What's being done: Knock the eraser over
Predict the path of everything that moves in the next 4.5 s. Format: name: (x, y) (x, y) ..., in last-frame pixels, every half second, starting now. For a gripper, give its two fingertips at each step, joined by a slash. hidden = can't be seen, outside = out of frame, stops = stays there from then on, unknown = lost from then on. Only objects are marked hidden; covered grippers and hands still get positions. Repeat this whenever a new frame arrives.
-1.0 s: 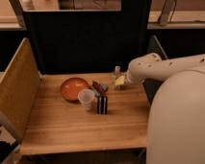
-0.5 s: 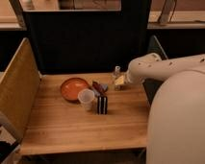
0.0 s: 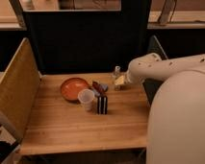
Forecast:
black and white striped eraser: (102, 105) (102, 105) (102, 105) (102, 105) (102, 105) hidden hidden hidden (102, 102) (102, 100)
robot's right gripper: (116, 85)/(137, 84) (117, 85)/(137, 84) (123, 85)/(130, 84) (126, 89)/(127, 88) (121, 101)/(122, 100) (120, 103)/(121, 102) (109, 109)/(111, 109) (104, 109)/(106, 109) (111, 92)/(112, 92) (123, 85)/(124, 85)

